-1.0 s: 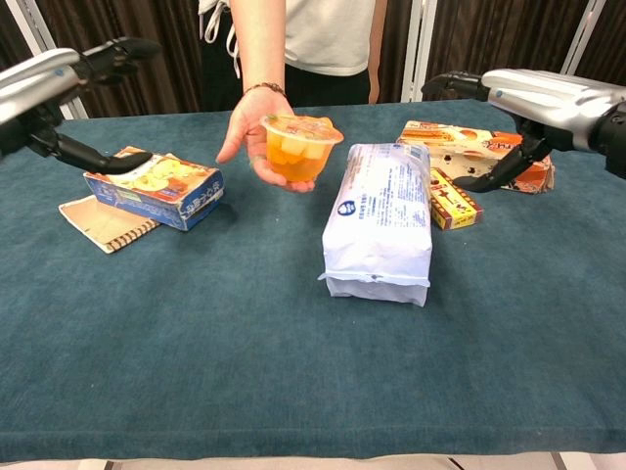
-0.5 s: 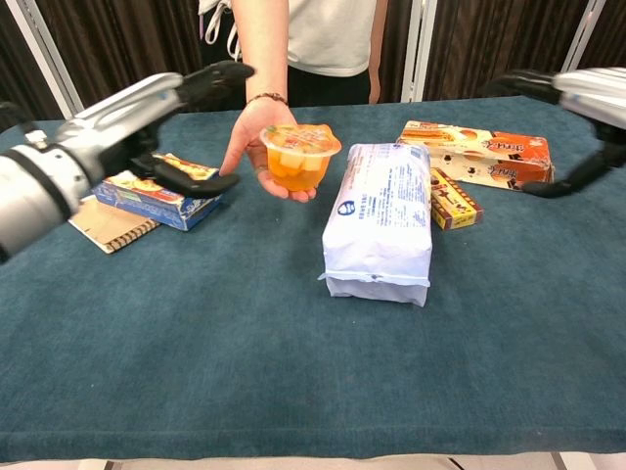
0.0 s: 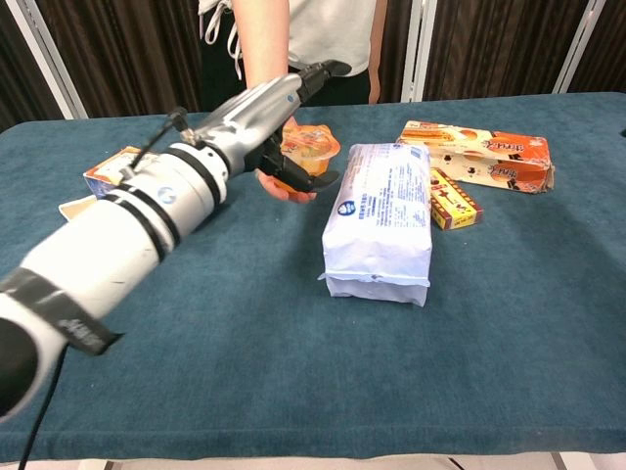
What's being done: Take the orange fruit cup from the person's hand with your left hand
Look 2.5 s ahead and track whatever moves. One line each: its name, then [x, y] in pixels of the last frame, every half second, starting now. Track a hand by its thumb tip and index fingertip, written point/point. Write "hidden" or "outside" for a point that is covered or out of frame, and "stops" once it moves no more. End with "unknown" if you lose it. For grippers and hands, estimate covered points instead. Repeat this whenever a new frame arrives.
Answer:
orange fruit cup: [298, 158] [294, 153] [287, 123] [194, 96] [36, 197] [67, 290]
left robot hand: [339, 173]/[352, 69] [324, 184]/[342, 121] [324, 155]/[333, 109] [237, 129]/[244, 83] [80, 223]/[88, 180] [106, 314]/[121, 267]
human hand: [222, 176]/[288, 199] [221, 175]/[285, 200] [215, 163]/[288, 187] [211, 163]/[284, 186] [215, 158]/[288, 183] [213, 154]/[285, 180]

